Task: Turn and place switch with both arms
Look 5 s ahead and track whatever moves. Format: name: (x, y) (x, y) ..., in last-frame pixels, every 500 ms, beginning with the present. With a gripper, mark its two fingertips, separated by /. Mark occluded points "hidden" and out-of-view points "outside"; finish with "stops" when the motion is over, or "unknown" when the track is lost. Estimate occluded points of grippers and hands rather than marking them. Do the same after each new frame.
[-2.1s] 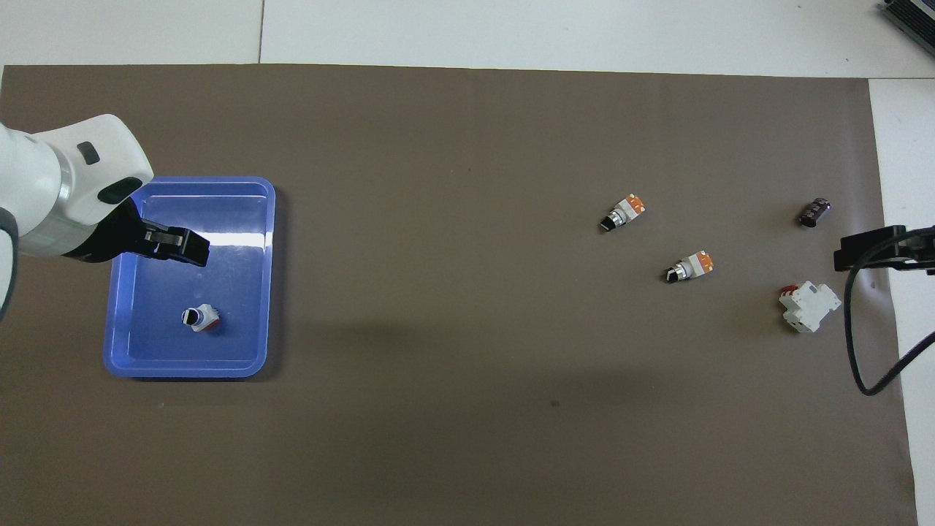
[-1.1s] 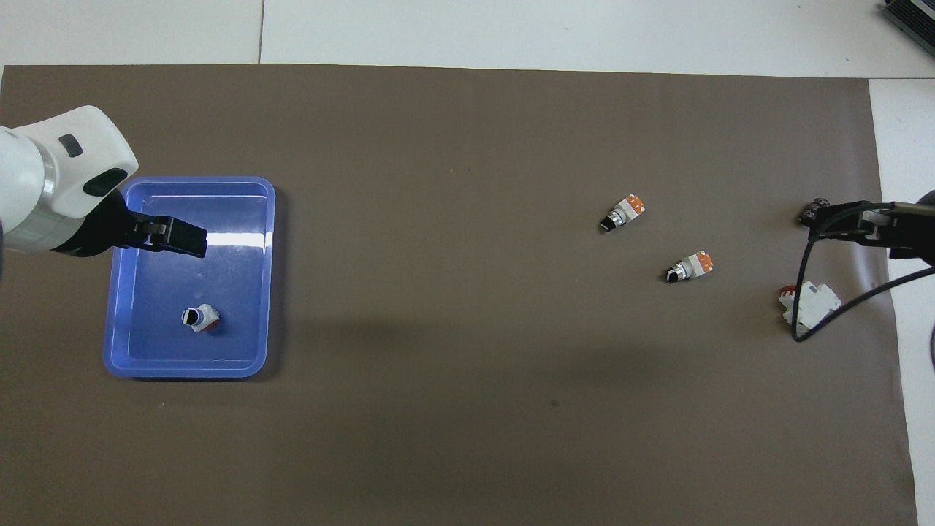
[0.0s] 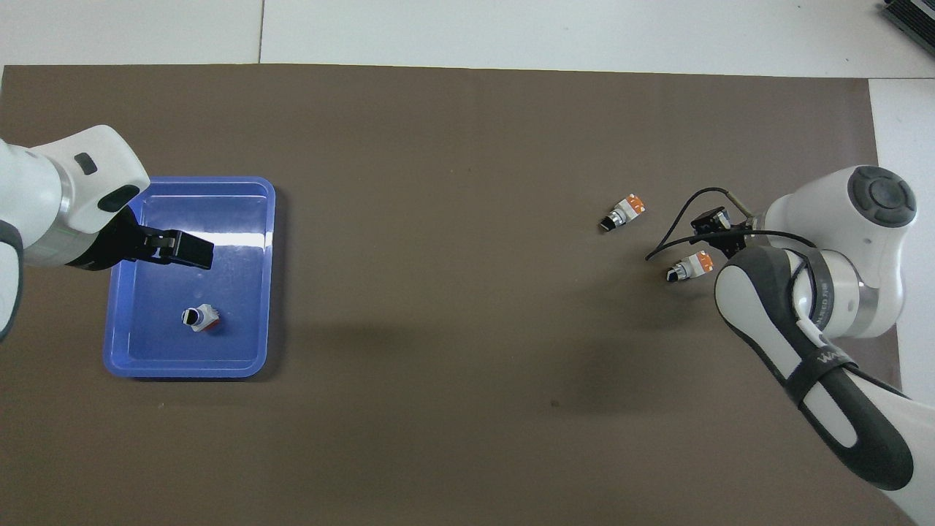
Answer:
white and orange rotary switch: (690, 267) (690, 267) (687, 268) (628, 258) (497, 247) (461, 256) (427, 266) stops
robot's left gripper: (204, 260)/(134, 254) (184, 253)/(110, 251) (185, 240)/(110, 243) (221, 245)/(158, 253) (289, 251)/(249, 270) (356, 255)/(327, 279) (379, 249)/(355, 271) (406, 261)/(380, 273) (402, 254)/(381, 257) (397, 253)/(375, 253) (411, 260)/(390, 259)
robot's right gripper: (718, 286)/(688, 245) (704, 289)/(680, 248) (688, 275)/(677, 256) (611, 256)/(605, 230) (474, 267)/(471, 235) (427, 278)/(424, 246) stops

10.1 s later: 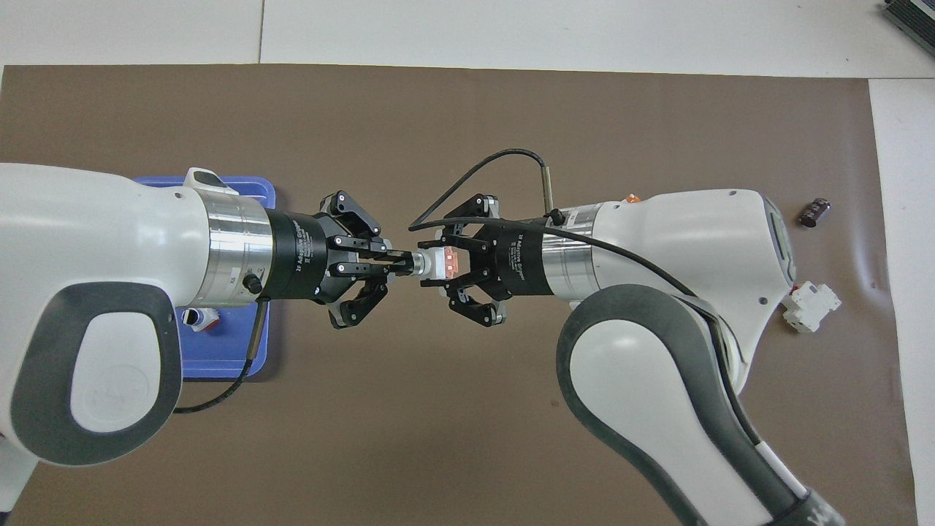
white and orange rotary switch: (427, 263) (424, 266) (419, 272) (339, 256) (261, 278) (222, 290) (207, 306) (213, 314) (229, 320) stops
robot's left gripper: (403, 256)/(404, 265) (403, 257)/(404, 266) (391, 263)/(392, 272) (324, 246)/(324, 255) (236, 270)/(232, 277) (193, 285)/(185, 288) (187, 295)/(179, 294) (201, 312)/(193, 311) (214, 315)/(207, 315) stops
robot's right gripper: (424, 279)/(422, 247) (425, 283)/(422, 239) (465, 292)/(453, 217) (615, 258)/(580, 201) (739, 243)/(678, 218) (872, 251)/(799, 224) (893, 260)/(814, 239) (898, 263)/(819, 248) (893, 265)/(813, 251) stops

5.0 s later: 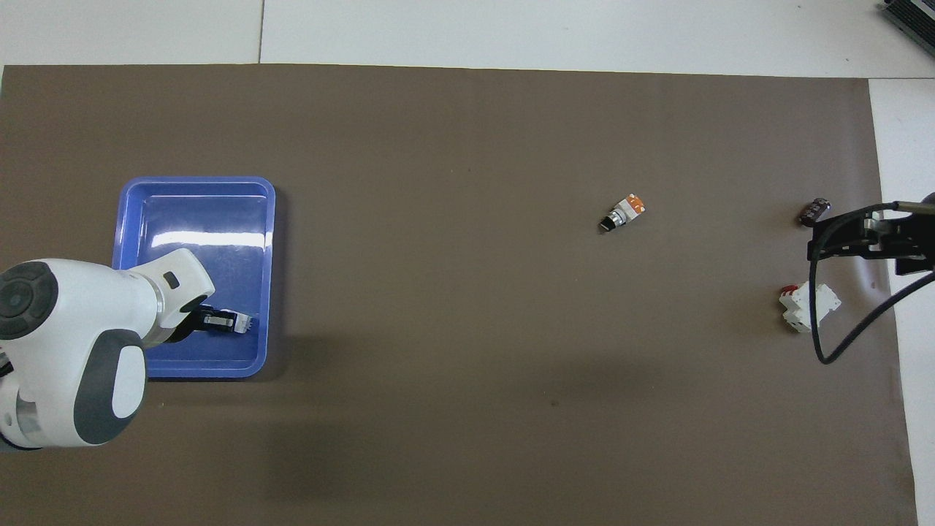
white and orange rotary switch: (237, 323) (220, 321) (198, 321) stops
white switch with black knob: hidden (195, 315) (173, 314) stops
robot's left gripper: (218, 317)/(212, 315) (201, 317)/(195, 315) (184, 318)/(179, 315) (184, 319)/(175, 314) (183, 300)/(160, 288) (216, 273)/(191, 264) (224, 265)/(197, 259) (169, 253)/(136, 251) (174, 246)/(126, 247) (182, 241)/(113, 243) (181, 227)/(99, 229)

